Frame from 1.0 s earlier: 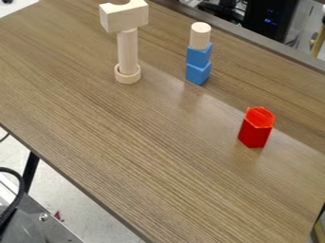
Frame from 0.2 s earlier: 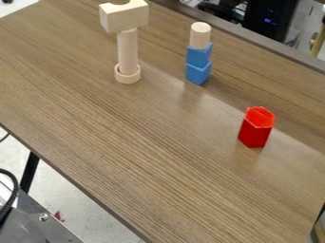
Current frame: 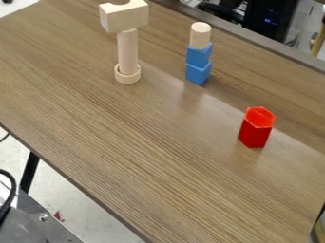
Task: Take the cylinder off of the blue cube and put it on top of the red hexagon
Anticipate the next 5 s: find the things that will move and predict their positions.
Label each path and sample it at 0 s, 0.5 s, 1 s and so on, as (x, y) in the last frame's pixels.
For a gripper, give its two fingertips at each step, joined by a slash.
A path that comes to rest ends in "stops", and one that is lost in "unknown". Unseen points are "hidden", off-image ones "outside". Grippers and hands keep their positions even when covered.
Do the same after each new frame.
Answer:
short wooden cylinder: (200, 36) (200, 36) (200, 36) (202, 34) (207, 30) (222, 48) (236, 80) (256, 97) (263, 106) (265, 110) (264, 109)
black robot gripper: outside (186, 10)/(216, 31) (187, 22)/(215, 42) (193, 23)/(214, 39) (199, 21)/(216, 33) (214, 36)/(232, 52) (229, 66)/(246, 86) (250, 83)/(265, 104) (258, 91)/(273, 113) (260, 96)/(274, 117) (257, 95)/(274, 118)

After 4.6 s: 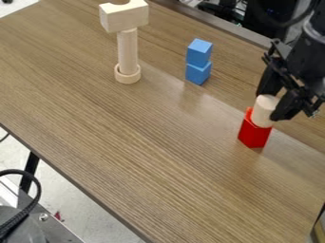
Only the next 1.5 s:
short wooden cylinder: (265, 111) (263, 109) (262, 107) (260, 104)
black robot gripper: (259, 96)/(274, 118) (257, 94)/(274, 119) (254, 92)/(273, 119) (252, 90)/(273, 119)

